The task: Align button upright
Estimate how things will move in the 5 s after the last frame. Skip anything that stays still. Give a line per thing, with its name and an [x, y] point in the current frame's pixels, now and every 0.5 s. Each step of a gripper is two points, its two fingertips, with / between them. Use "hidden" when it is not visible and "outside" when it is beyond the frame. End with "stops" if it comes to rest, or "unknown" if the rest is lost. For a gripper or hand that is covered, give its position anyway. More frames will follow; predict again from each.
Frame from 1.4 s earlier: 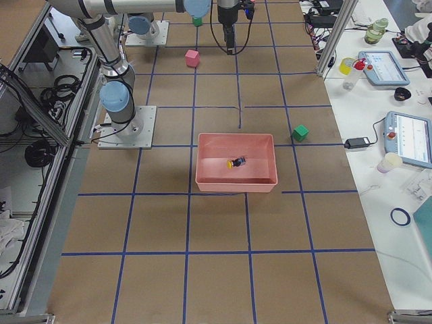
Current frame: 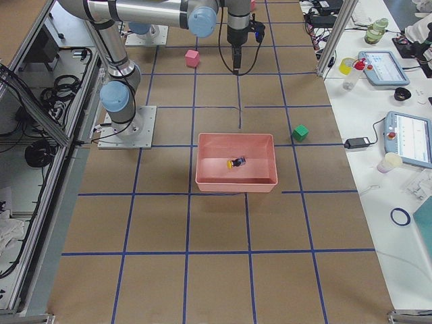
robot's right gripper: [234, 58]/[235, 71] [241, 98]/[240, 114] [241, 134]/[241, 151] [240, 151]/[239, 169] [238, 155]/[237, 172] [237, 155]/[236, 172] [237, 155]/[236, 172] [237, 156]/[239, 173] [236, 156]/[239, 173] [237, 160]/[239, 171] [239, 162]/[240, 168]

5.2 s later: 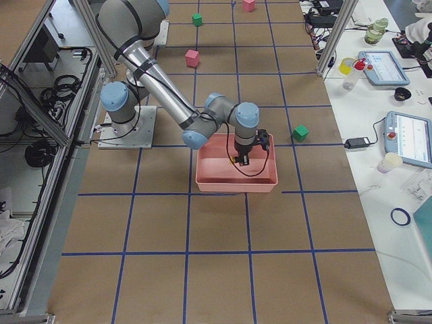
yellow-capped black push button: [240, 159] [248, 125] [251, 93] [245, 64] [239, 58] [231, 62] [229, 64] [229, 66] stops
robot's right gripper: [241, 157]/[242, 163] [250, 131]/[251, 137] [255, 93]/[257, 98] [249, 61]/[250, 65] [241, 55]/[242, 59] [234, 61]/[235, 65] [231, 65]/[231, 69] [229, 67]/[230, 71] [233, 56]/[235, 66] [238, 53]/[240, 66] [236, 35]/[238, 48]

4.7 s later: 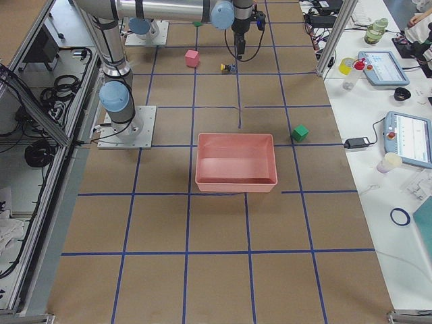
robot's left gripper: outside outside/[237, 4] [240, 14]/[240, 22] [235, 32]/[236, 40] [228, 48]/[229, 57] [226, 58]/[227, 67] [227, 61]/[229, 69] [227, 62]/[229, 69] [227, 65]/[228, 68] [228, 60]/[230, 63] [226, 62]/[229, 64]
robot's right gripper: [237, 48]/[239, 61] [236, 33]/[239, 46] [241, 31]/[244, 44] stops

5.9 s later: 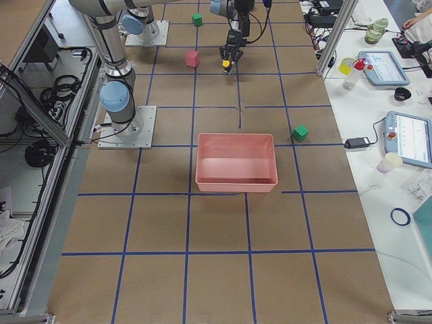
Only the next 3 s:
robot's left gripper: [225, 67]/[229, 68] [226, 69]/[230, 70] [227, 62]/[240, 64] [234, 46]/[247, 49] [240, 11]/[246, 20] outside outside

